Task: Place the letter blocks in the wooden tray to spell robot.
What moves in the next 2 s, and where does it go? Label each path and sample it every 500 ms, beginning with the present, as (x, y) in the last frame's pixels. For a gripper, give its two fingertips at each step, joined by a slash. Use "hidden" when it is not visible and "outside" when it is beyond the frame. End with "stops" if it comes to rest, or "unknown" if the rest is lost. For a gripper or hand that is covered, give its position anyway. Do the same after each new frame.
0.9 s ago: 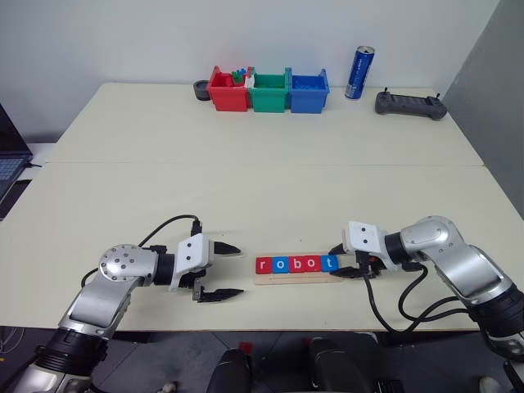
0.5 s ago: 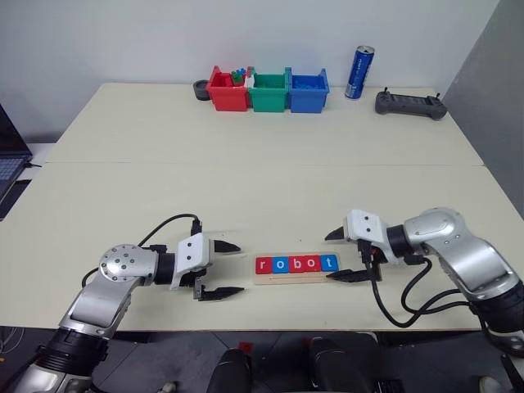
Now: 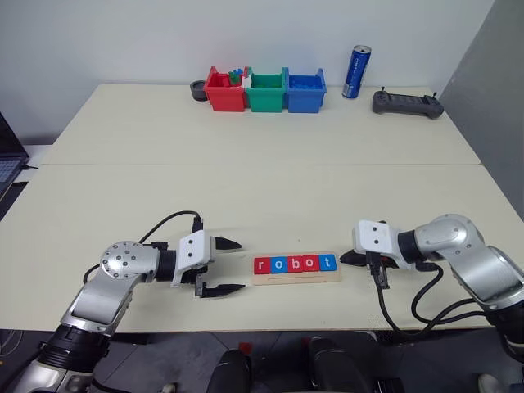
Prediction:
right gripper: (339, 258)/(340, 261) (331, 260)/(332, 263) (341, 245)/(343, 266) (343, 233)/(348, 275) (345, 228)/(349, 270)

